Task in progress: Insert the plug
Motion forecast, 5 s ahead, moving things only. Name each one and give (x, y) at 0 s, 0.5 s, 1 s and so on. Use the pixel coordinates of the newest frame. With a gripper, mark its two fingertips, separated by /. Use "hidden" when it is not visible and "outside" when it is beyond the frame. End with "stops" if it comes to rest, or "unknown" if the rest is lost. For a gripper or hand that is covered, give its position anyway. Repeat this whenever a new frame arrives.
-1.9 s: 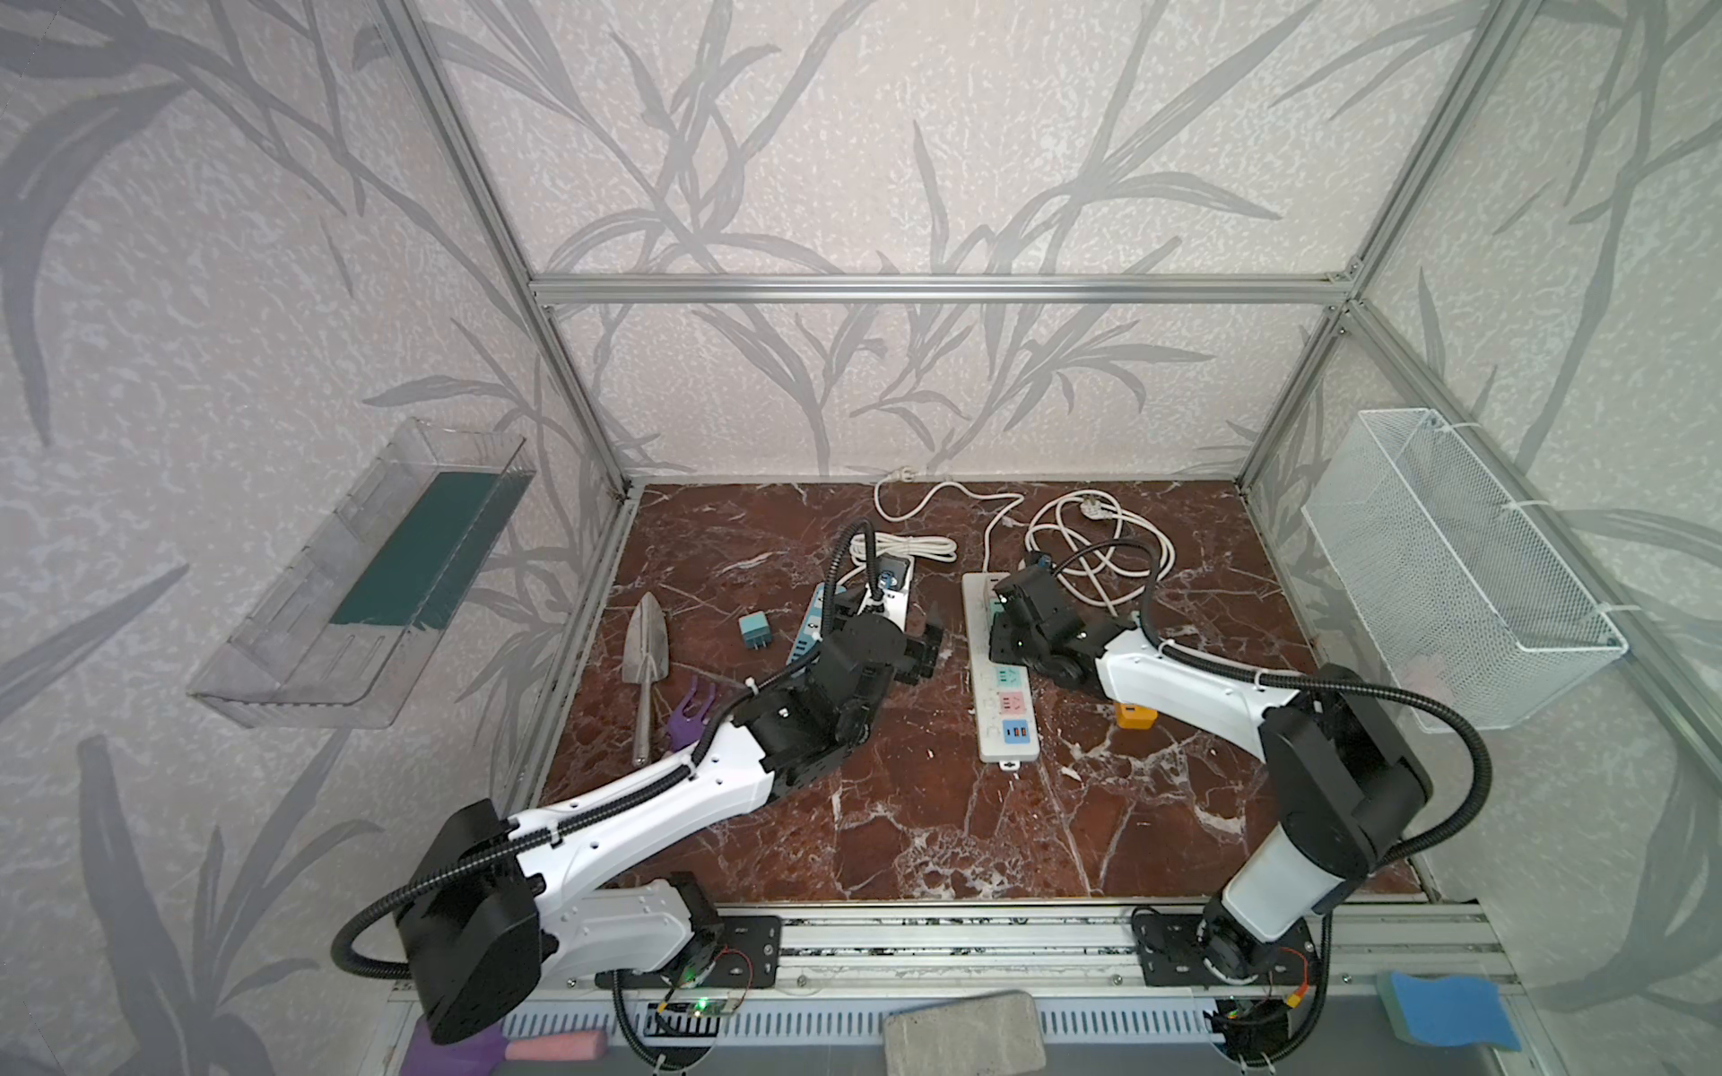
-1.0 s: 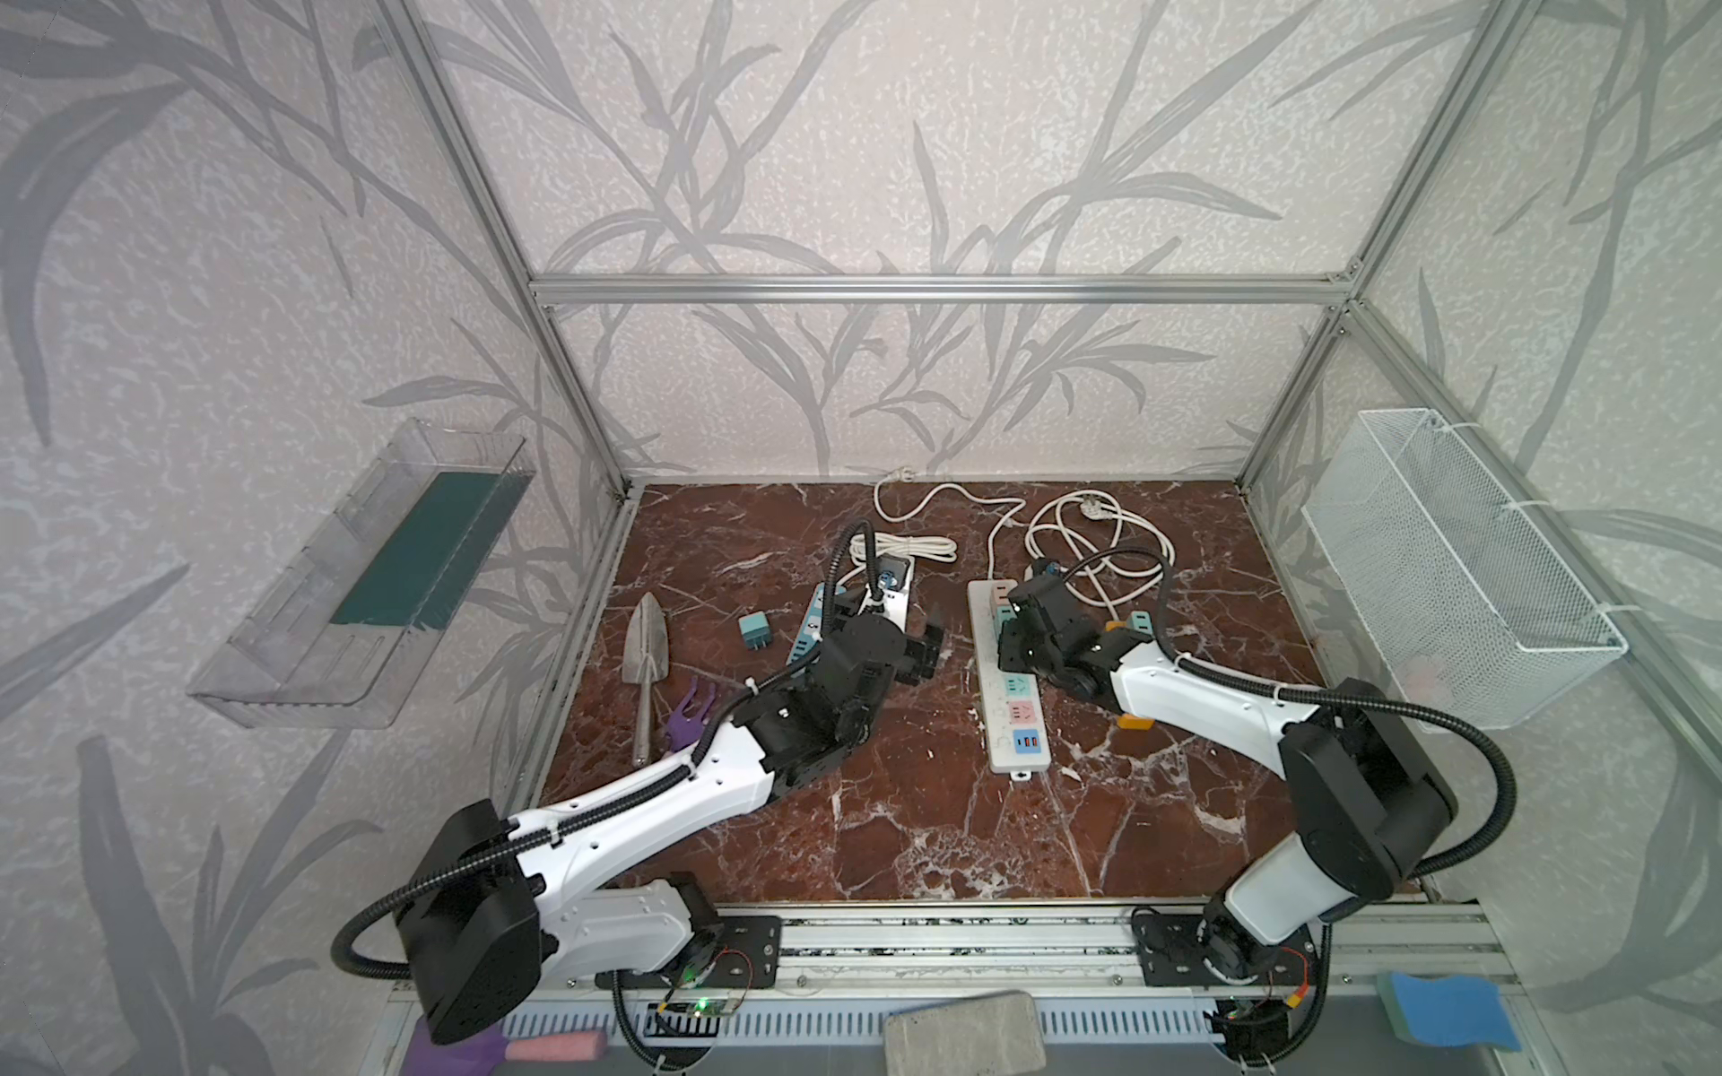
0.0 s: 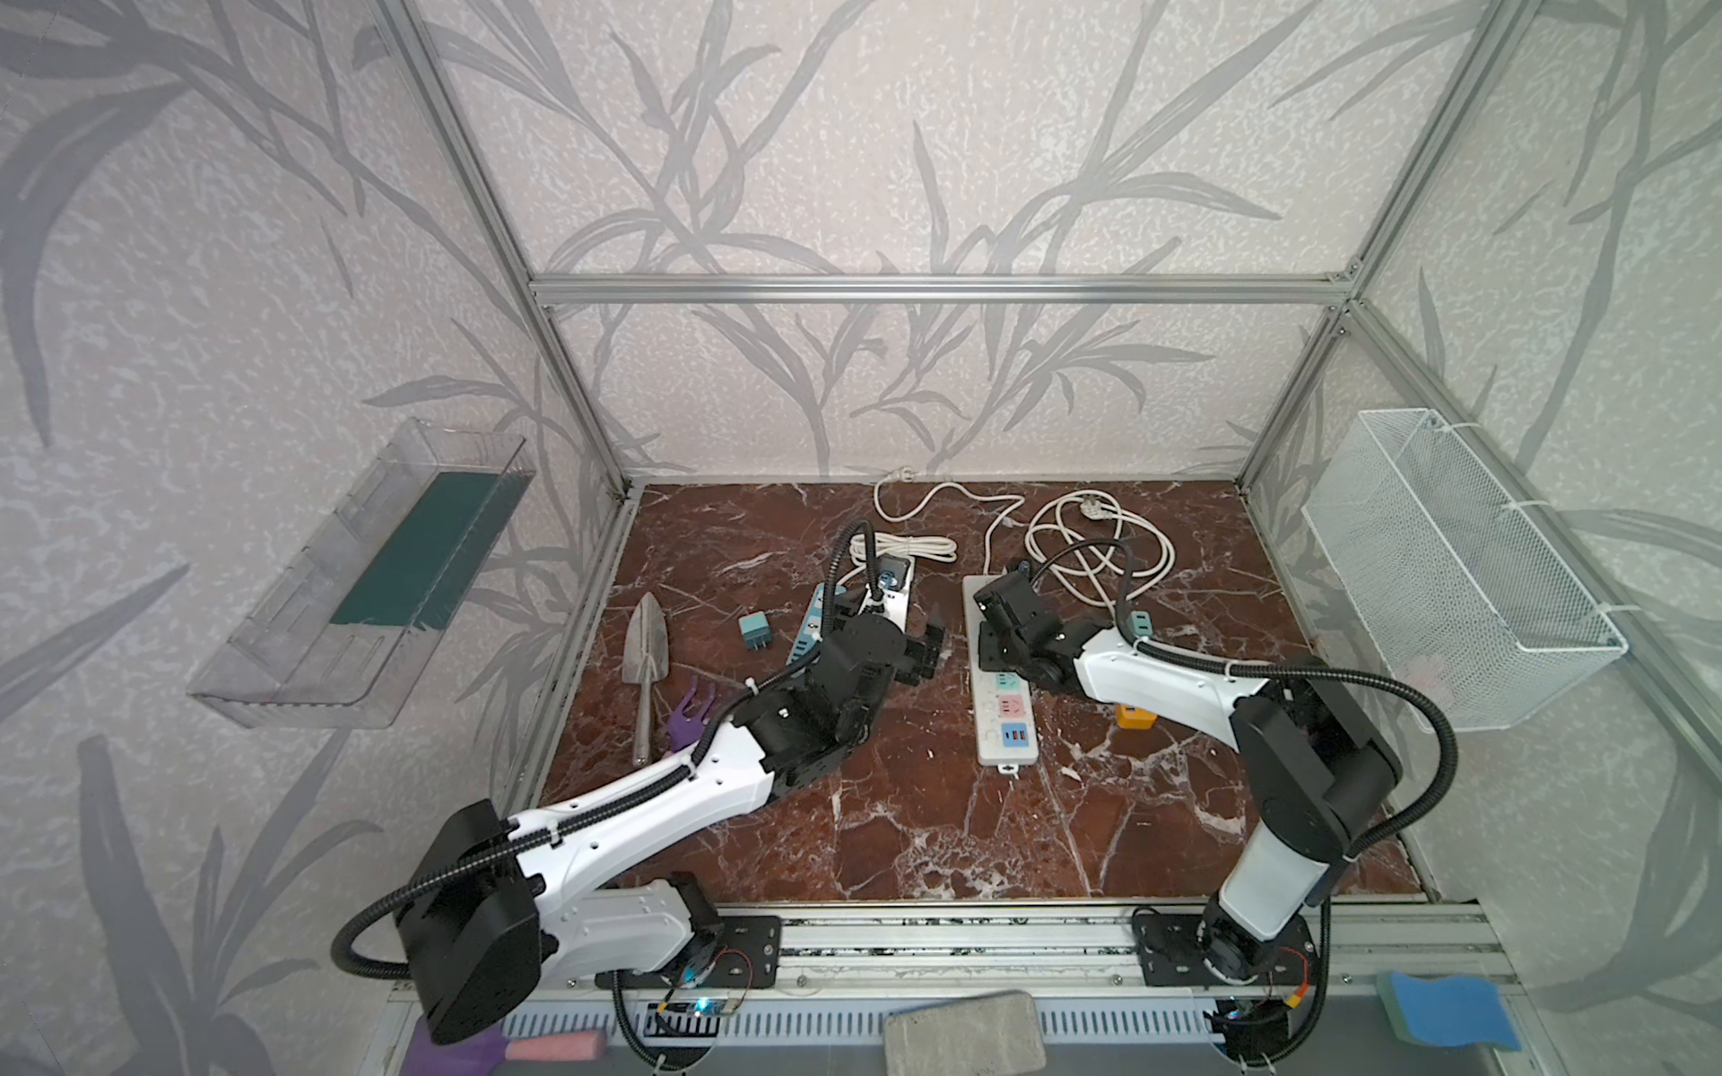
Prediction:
robot's left gripper: (876, 589)/(936, 607) (873, 588)/(935, 606) (866, 585)/(929, 602) (859, 587)/(921, 602) (775, 605)/(836, 601) (713, 699)/(769, 675) (712, 706)/(767, 681) (716, 709)/(769, 682) (718, 709)/(770, 684) (744, 725)/(791, 711) (770, 739)/(817, 724)
robot's right gripper: (995, 641)/(1010, 642) (987, 642)/(1022, 640) (995, 613)/(1030, 611) (993, 656)/(1029, 654) (999, 627)/(1039, 625) (1003, 645)/(1040, 641) (1002, 632)/(1039, 627) (1014, 627)/(1051, 623) (1010, 634)/(1045, 631) (1024, 613)/(1067, 610) (1037, 629)/(1082, 624)

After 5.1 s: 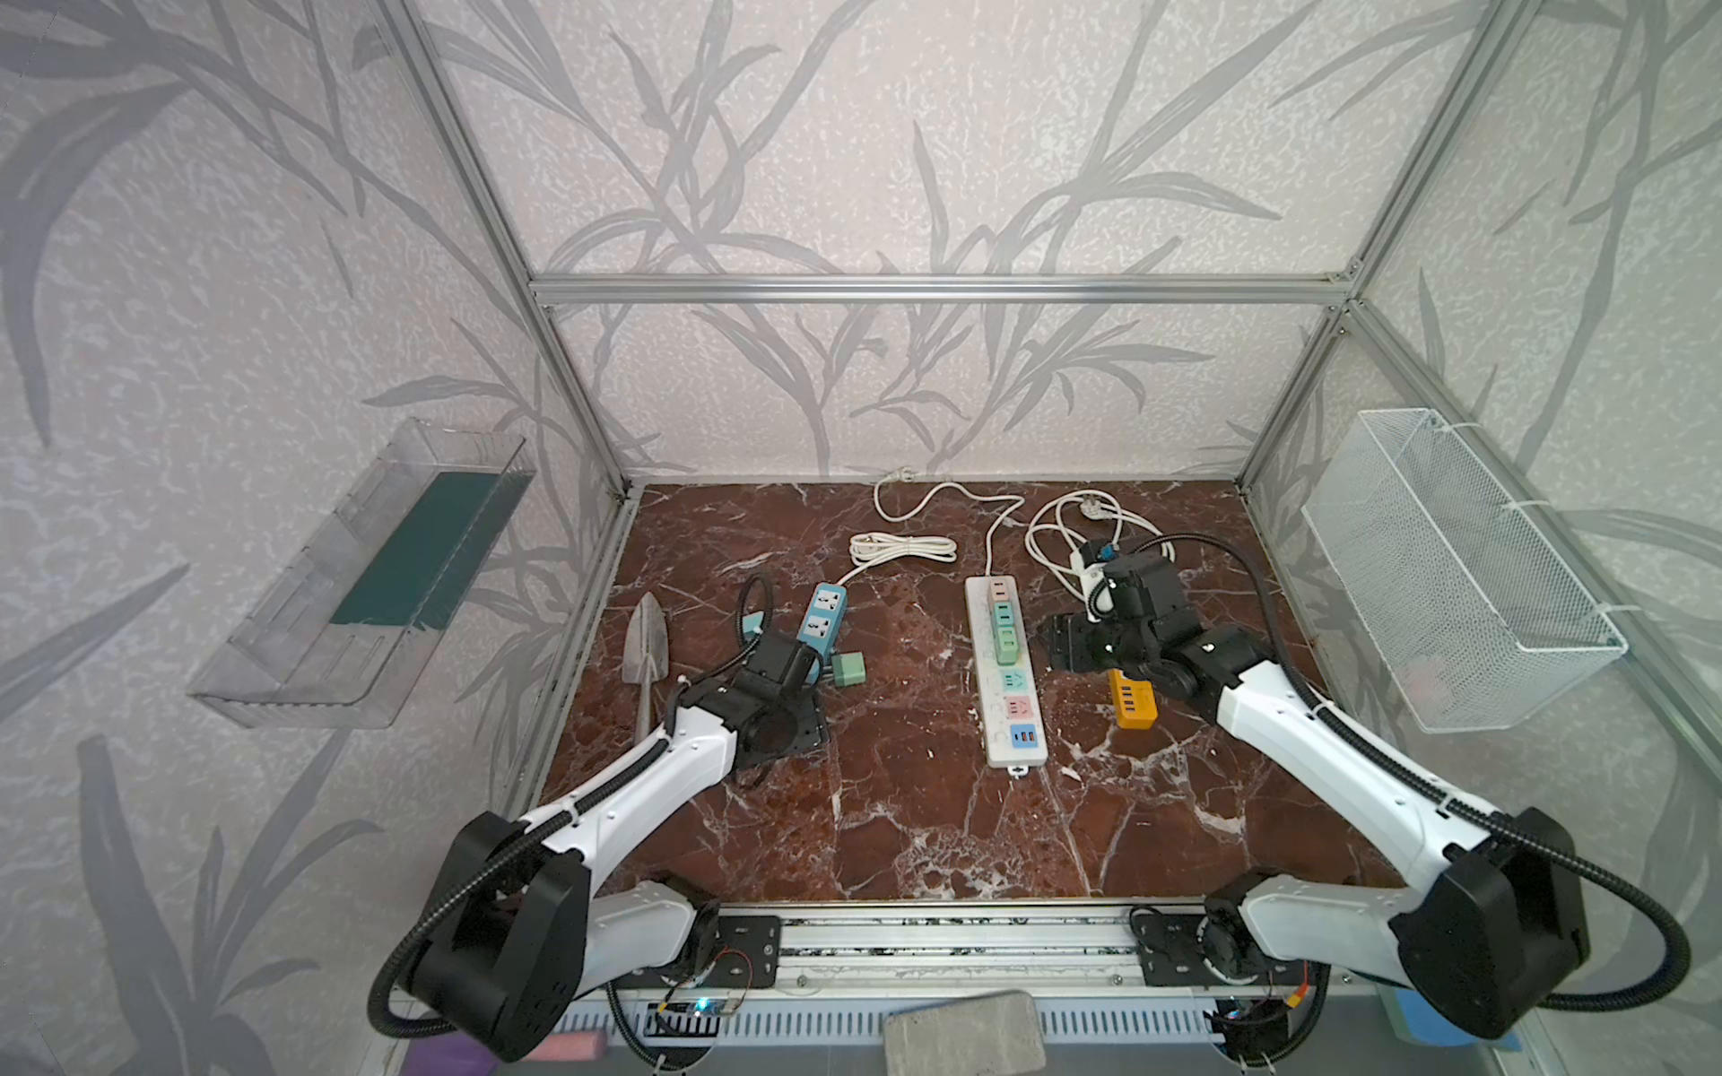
pink plug: hidden hidden hidden hidden (885, 619) (955, 649) (971, 656) hidden hidden hidden hidden
robot's left gripper: (770, 740)/(818, 725) (756, 746)/(809, 731) (771, 752)/(818, 741) (783, 754)/(804, 749) (879, 627)/(902, 634) (943, 665)/(958, 686) (958, 661)/(973, 683) (938, 629)/(976, 672) (819, 582)/(875, 573) (838, 605)/(888, 590) (843, 607)/(892, 592)
robot's right gripper: (1040, 633)/(1084, 628) (1038, 645)/(1082, 643) (1040, 645)/(1085, 643) (1041, 645)/(1084, 644) (1041, 632)/(1072, 632) (997, 660)/(1018, 657) (953, 669)/(970, 666) (962, 659)/(974, 657) (1029, 651)/(1045, 648) (1023, 673)/(1039, 671) (1019, 668)/(1035, 667)

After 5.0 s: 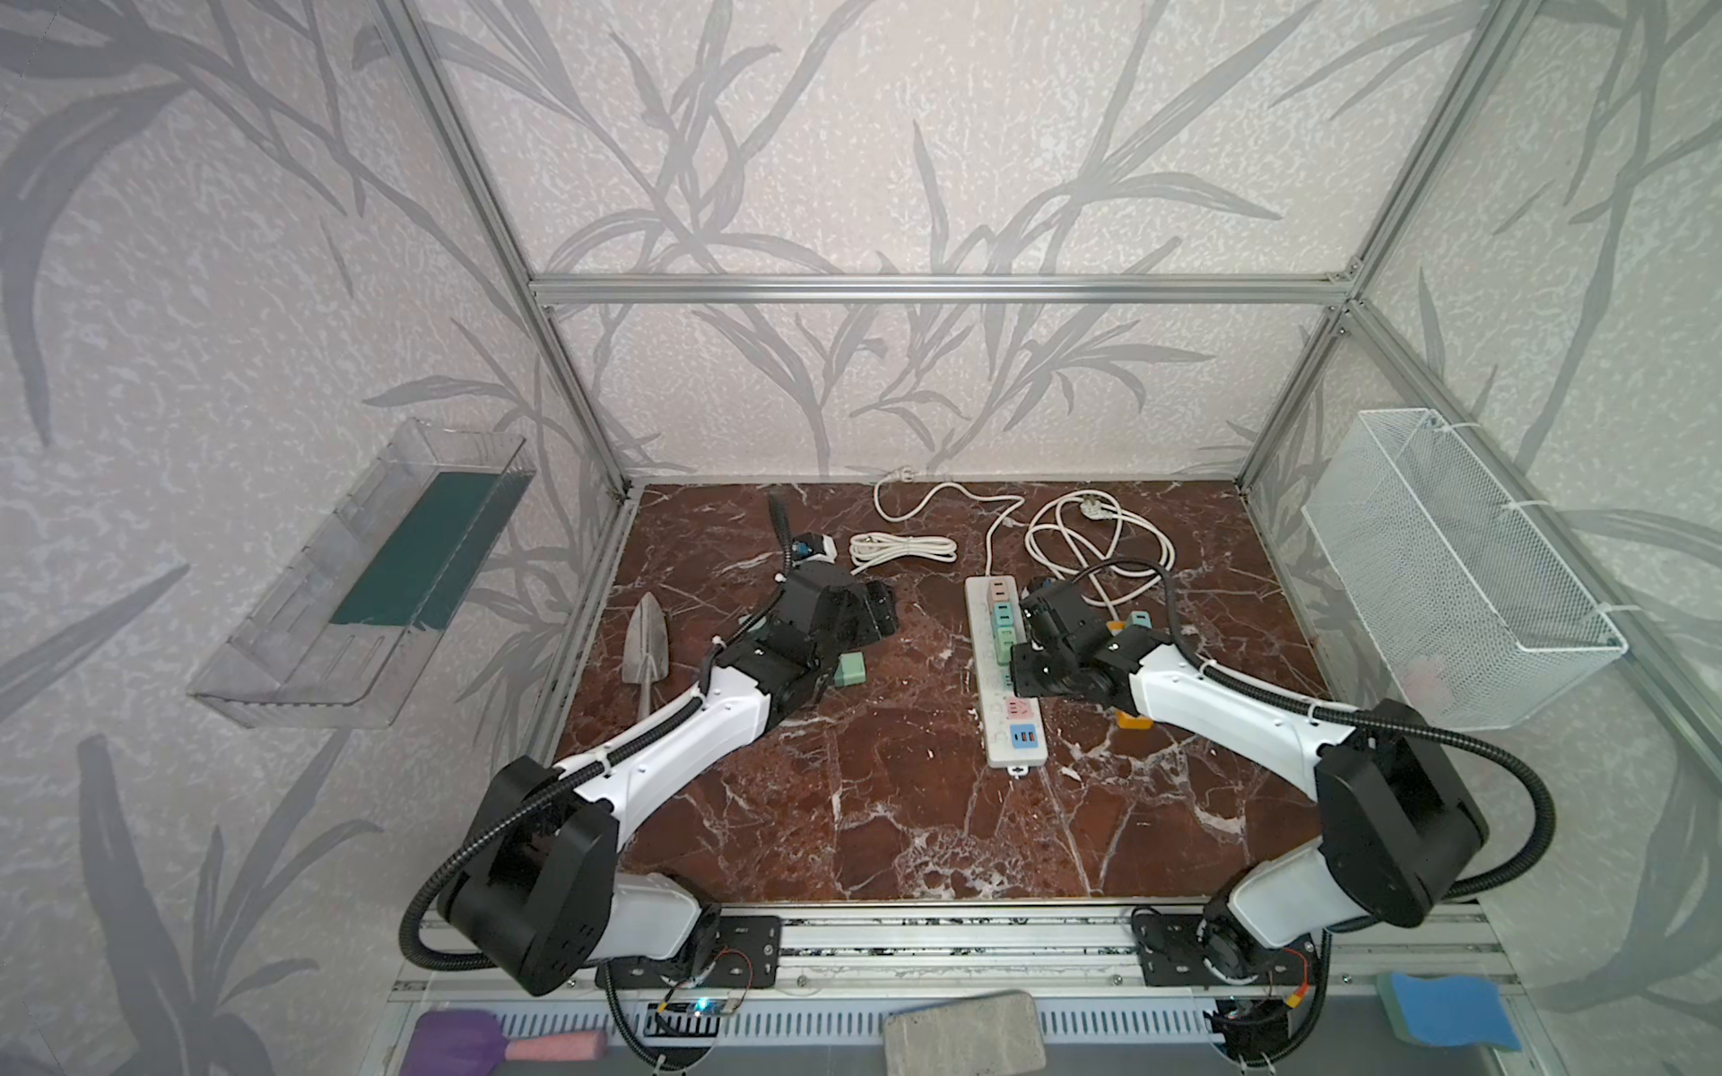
robot's left gripper: (843, 607)/(892, 592) (842, 608)/(891, 592) (839, 607)/(887, 591) (837, 606)/(885, 590) (834, 605)/(881, 588) (829, 605)/(877, 585) (824, 609)/(870, 589) (846, 604)/(887, 597) (851, 654)/(890, 654) (850, 698)/(890, 700) (846, 691)/(883, 696)
robot's right gripper: (1019, 668)/(1035, 667) (1012, 666)/(1028, 665) (1010, 669)/(1026, 667) (1007, 665)/(1023, 665) (1003, 663)/(1026, 664) (1006, 621)/(1041, 619) (1011, 655)/(1043, 654) (1017, 635)/(1064, 635) (1031, 660)/(1080, 658) stops

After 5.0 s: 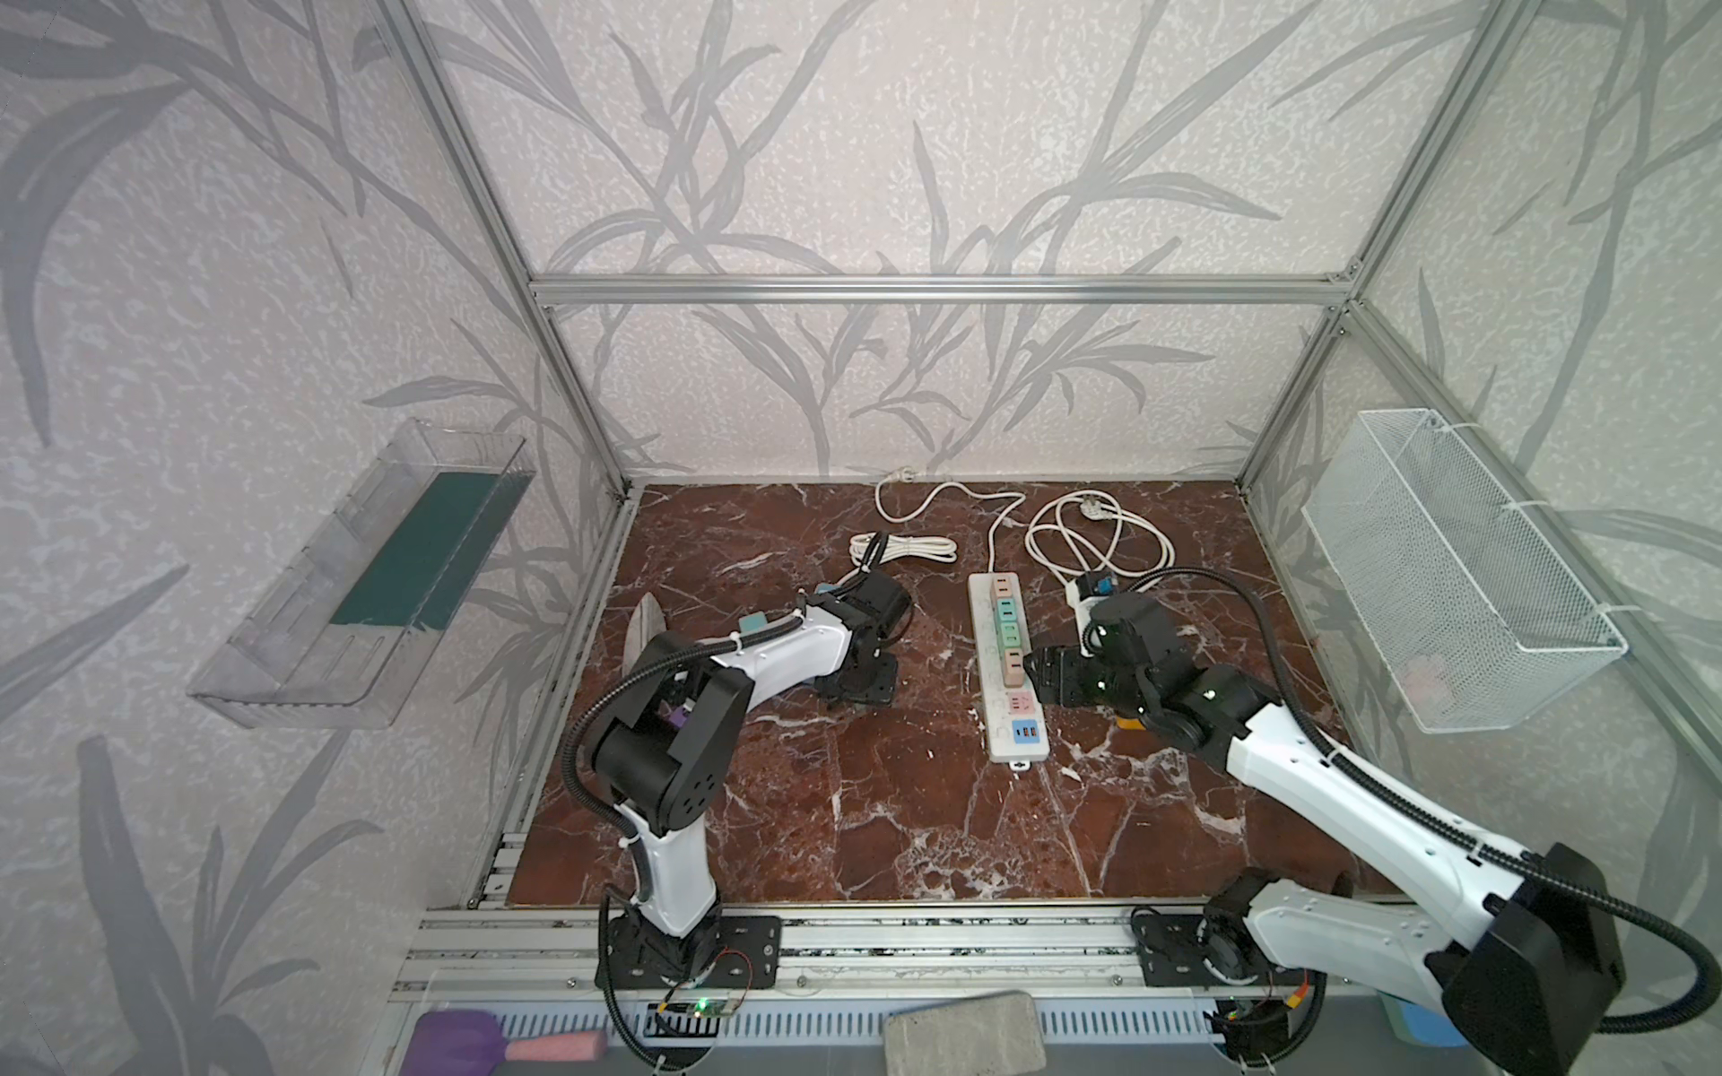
green plug: hidden hidden hidden hidden hidden hidden (945, 635) (966, 640) (971, 643) hidden (998, 635)
robot's left gripper: (846, 691)/(883, 696) (834, 709)/(870, 715) (845, 684)/(885, 689) (846, 689)/(879, 690) (843, 691)/(867, 692) (877, 655)/(901, 660) (942, 651)/(961, 669) (962, 639)/(979, 660) (972, 647)/(989, 671) (966, 639)/(990, 669) (896, 581)/(953, 613)
robot's right gripper: (1029, 660)/(1077, 658) (1029, 660)/(1078, 657) (1026, 664)/(1075, 660) (1024, 665)/(1074, 660) (1024, 667)/(1072, 661) (1030, 665)/(1079, 660) (1035, 654)/(1051, 652) (972, 668)/(1004, 659) (964, 652)/(992, 646) (969, 651)/(982, 647) (1012, 635)/(1027, 633)

